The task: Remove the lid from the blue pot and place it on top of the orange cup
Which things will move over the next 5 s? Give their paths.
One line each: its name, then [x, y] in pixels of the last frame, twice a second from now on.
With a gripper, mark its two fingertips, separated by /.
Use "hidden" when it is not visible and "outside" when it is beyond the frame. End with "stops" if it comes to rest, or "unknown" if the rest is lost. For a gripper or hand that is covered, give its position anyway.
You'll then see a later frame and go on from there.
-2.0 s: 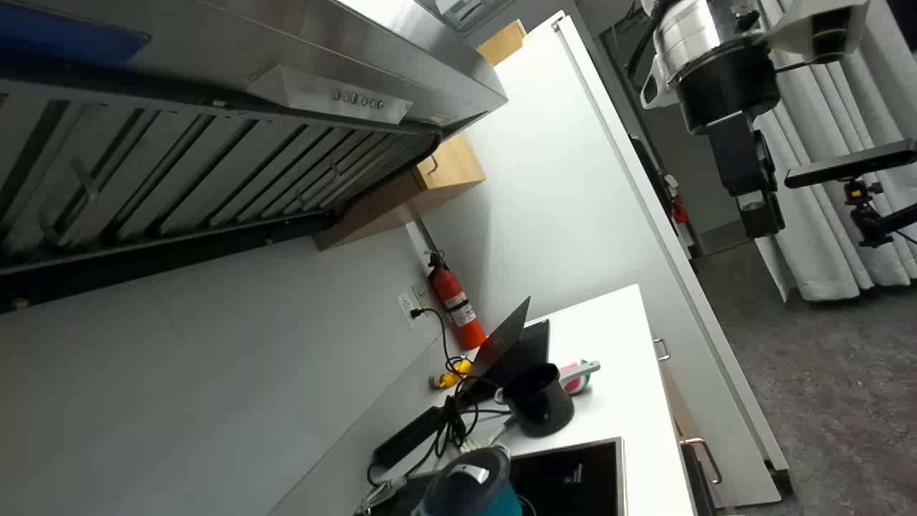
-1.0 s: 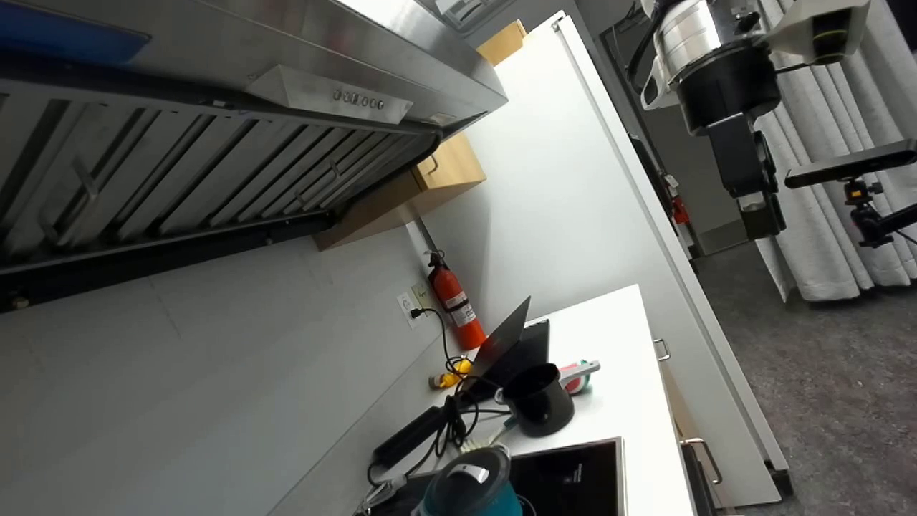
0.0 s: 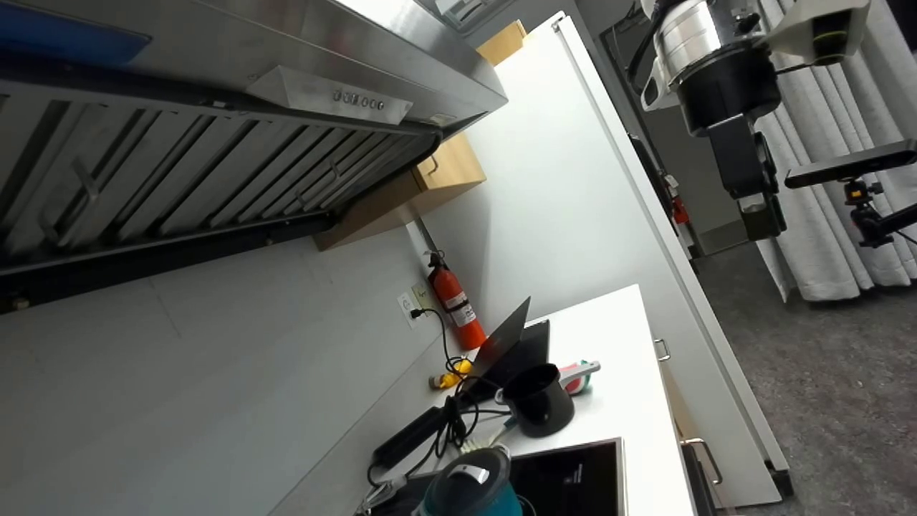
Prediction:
gripper: [774, 231]/[765, 237] [810, 264]/[815, 278] [826, 321]/[871, 351] [769, 357]/[831, 404] [751, 364]/[811, 413] [733, 363]/[783, 412] [654, 377]/[677, 428] [569, 395]/[569, 451] [528, 410]/[518, 468] [528, 410]/[518, 468] [531, 421]/[521, 481]

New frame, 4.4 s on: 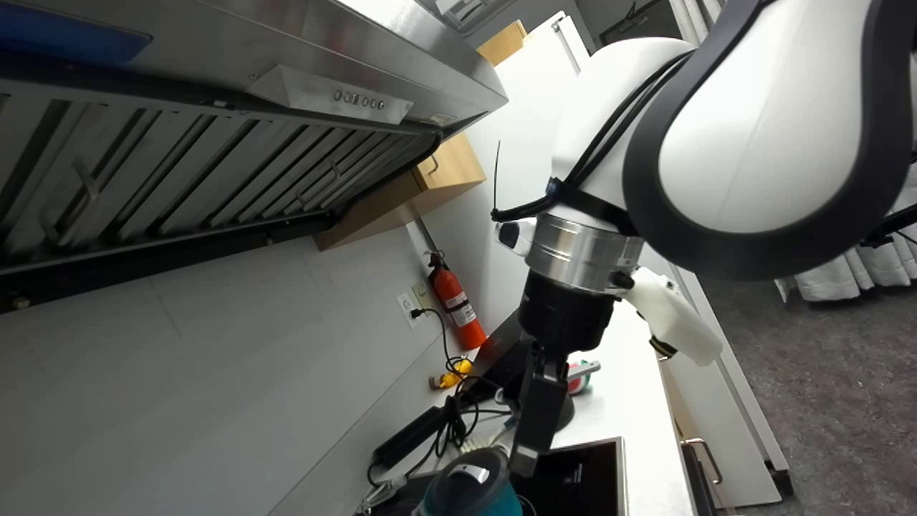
gripper: [527, 409]/[517, 467] [533, 418]/[524, 477] [504, 422]/[489, 479] [493, 419]/[478, 471] [478, 437]/[462, 488] [461, 455]/[451, 484] [456, 460]/[453, 468] [436, 471]/[432, 479] [399, 504]/[394, 514] outside outside

